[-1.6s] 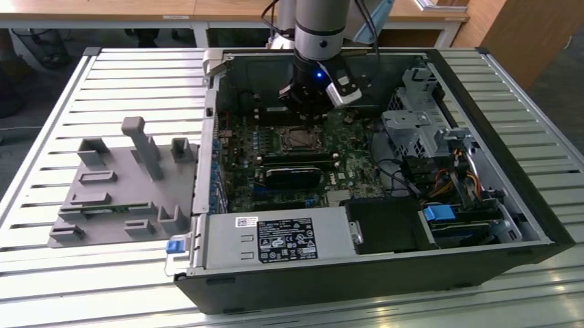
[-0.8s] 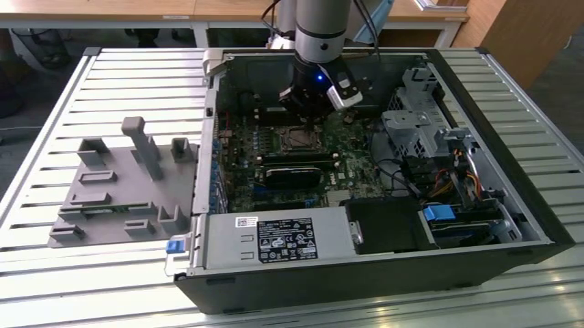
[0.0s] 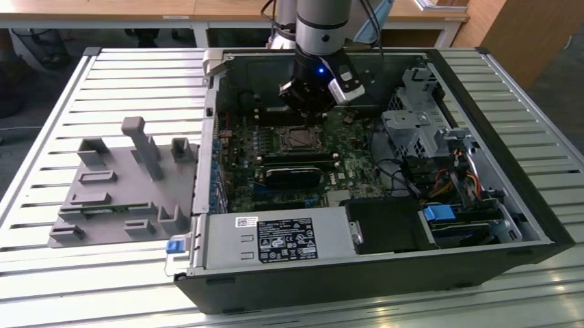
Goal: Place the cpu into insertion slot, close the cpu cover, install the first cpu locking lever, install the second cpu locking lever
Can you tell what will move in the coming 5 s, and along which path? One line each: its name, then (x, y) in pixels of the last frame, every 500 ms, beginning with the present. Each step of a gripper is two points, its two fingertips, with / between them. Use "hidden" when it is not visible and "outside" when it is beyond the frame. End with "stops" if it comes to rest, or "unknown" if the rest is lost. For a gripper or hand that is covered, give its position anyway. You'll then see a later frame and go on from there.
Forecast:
metal cpu locking lever: (315, 122) (315, 124) (316, 126) (316, 128) (316, 130) (317, 132) (317, 134) stops
gripper: (309, 129)/(308, 129) (309, 129)/(309, 129) (310, 133)/(310, 133) (311, 137)/(310, 137) (310, 139)/(310, 139) (311, 141)/(310, 141) (311, 144)/(311, 144) (312, 147)/(311, 147) (311, 148)/(311, 148) (307, 148)/(306, 148) (300, 149)/(300, 149)

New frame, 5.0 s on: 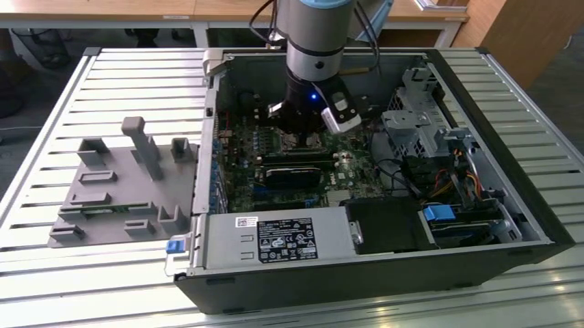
gripper: (300, 149)/(300, 149) (298, 152)/(298, 152) (298, 152)/(297, 152) (296, 152)/(295, 152) (293, 152)/(293, 152) (292, 154)/(292, 154) (291, 154)/(290, 154) (289, 155)/(288, 155) stops

